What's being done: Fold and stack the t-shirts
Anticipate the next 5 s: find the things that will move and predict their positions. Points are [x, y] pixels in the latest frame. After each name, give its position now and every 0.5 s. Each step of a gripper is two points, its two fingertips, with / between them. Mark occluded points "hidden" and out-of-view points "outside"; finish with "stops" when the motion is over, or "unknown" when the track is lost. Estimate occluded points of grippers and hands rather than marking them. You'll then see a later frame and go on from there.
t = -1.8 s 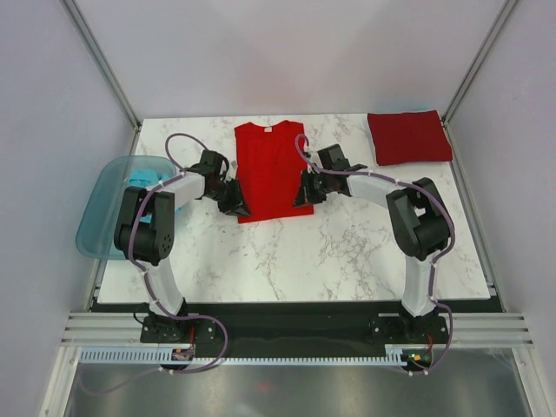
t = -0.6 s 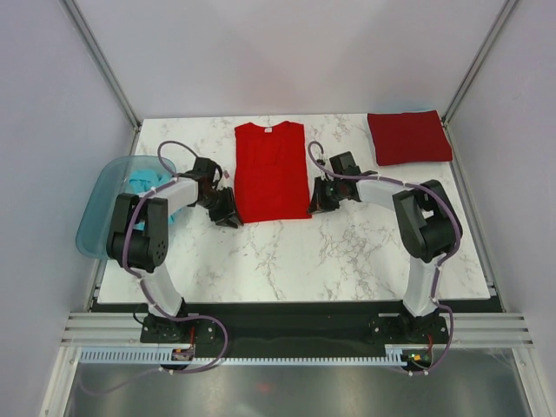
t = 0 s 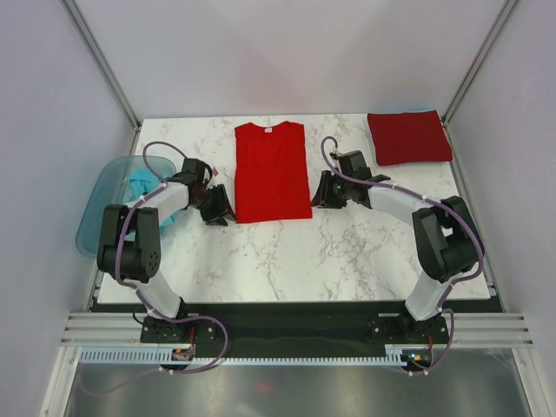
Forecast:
bright red t-shirt: [273, 173] [273, 173] [273, 173] [277, 181] [287, 203] [291, 207] [289, 195] [289, 181] [288, 168] stops
robot's left gripper: [228, 223]/[237, 219] [232, 224]/[238, 221] [235, 222]/[237, 221] [238, 226]/[238, 226] [253, 253]/[253, 253] [251, 253]/[251, 253] [254, 209]/[254, 209] [253, 154]/[253, 154] [256, 134]/[256, 134] [249, 141]/[257, 137] [248, 158]/[254, 156]
robot's right gripper: [312, 204]/[318, 206] [309, 214]/[317, 217] [307, 214]/[315, 217] [315, 223]/[315, 223] [330, 249]/[330, 249] [337, 251]/[337, 251] [329, 213]/[329, 213] [329, 159]/[329, 159] [325, 143]/[325, 143] [326, 142]/[334, 144] [321, 167]/[324, 167]

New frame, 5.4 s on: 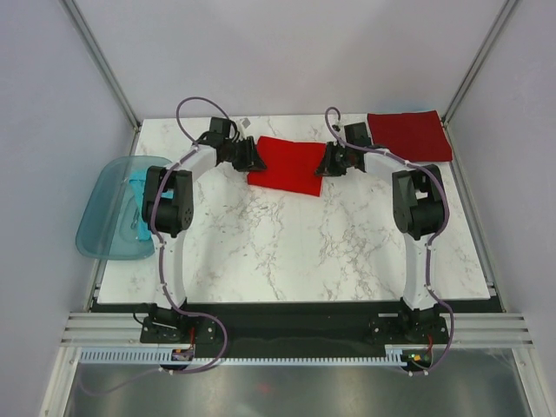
bright red t-shirt: [288, 166] [288, 165] [288, 165] [288, 165] [288, 168] [290, 191] stops
robot's left gripper: [261, 169]/[266, 168] [261, 164]/[269, 162] [249, 174]/[258, 171] [250, 183]/[259, 180] [254, 184]/[254, 184] [250, 213]/[254, 212] [243, 191]/[249, 189] [251, 201]/[254, 200] [250, 189]/[256, 187] [262, 168]/[268, 166] [261, 154]/[266, 151]
robot's right gripper: [316, 174]/[318, 174] [320, 174]/[325, 175] [320, 179]/[328, 181] [319, 190]/[322, 190] [322, 193]/[322, 193] [330, 221]/[331, 221] [329, 206]/[333, 206] [313, 180]/[316, 180] [319, 170]/[322, 171] [318, 171]/[321, 172] [326, 169]/[328, 170]

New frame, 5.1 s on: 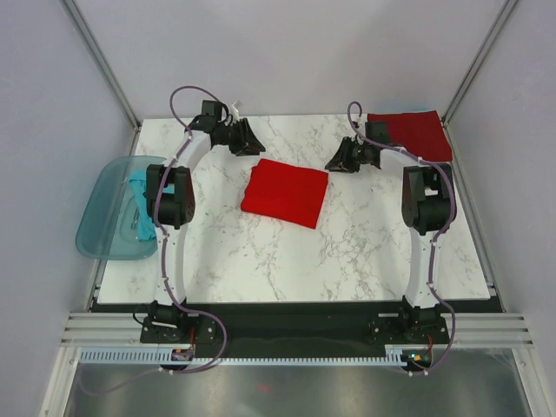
bright red t-shirt: [286, 193] [286, 193] [286, 193] [286, 193] [286, 193] [286, 193] [307, 192] [349, 176] [378, 154] [393, 137] [401, 135]
robot's left gripper: [259, 152]/[264, 149] [251, 189]/[252, 189] [249, 206]/[249, 206] [249, 206]/[250, 205] [249, 206]/[250, 205] [249, 206]/[250, 205] [258, 218]/[264, 216] [258, 200]/[264, 198] [259, 207]/[265, 205] stops
robot's right gripper: [326, 168]/[330, 169] [324, 169]/[331, 171] [321, 178]/[337, 181] [314, 177]/[330, 178] [313, 180]/[327, 180] [316, 184]/[325, 183] [338, 181]/[338, 181] [375, 151]/[375, 151] [396, 127]/[396, 127] [418, 103]/[418, 103] [428, 105]/[428, 105]

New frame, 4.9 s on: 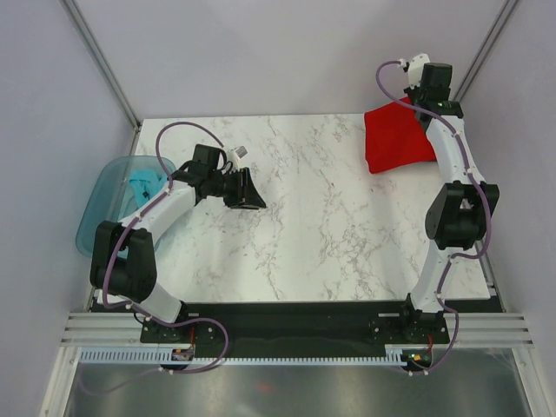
robot's left gripper: [259, 207]/[265, 205] [259, 207]/[265, 205] [259, 207]/[265, 205] [259, 207]/[265, 206] [260, 208]/[266, 207] [262, 210]/[268, 209] [262, 210]/[269, 208] [255, 179]/[263, 180] [239, 179]/[258, 188] [231, 189]/[250, 200] [229, 188]/[249, 199]
robot's right gripper: [428, 105]/[428, 105] [428, 98]/[428, 98] [428, 96]/[428, 96] [438, 99]/[438, 99] [432, 99]/[444, 97] [437, 120]/[441, 119] [452, 139]/[454, 139] [432, 120]/[461, 131] [383, 177]/[409, 186] [383, 183]/[408, 192] [382, 183]/[408, 192]

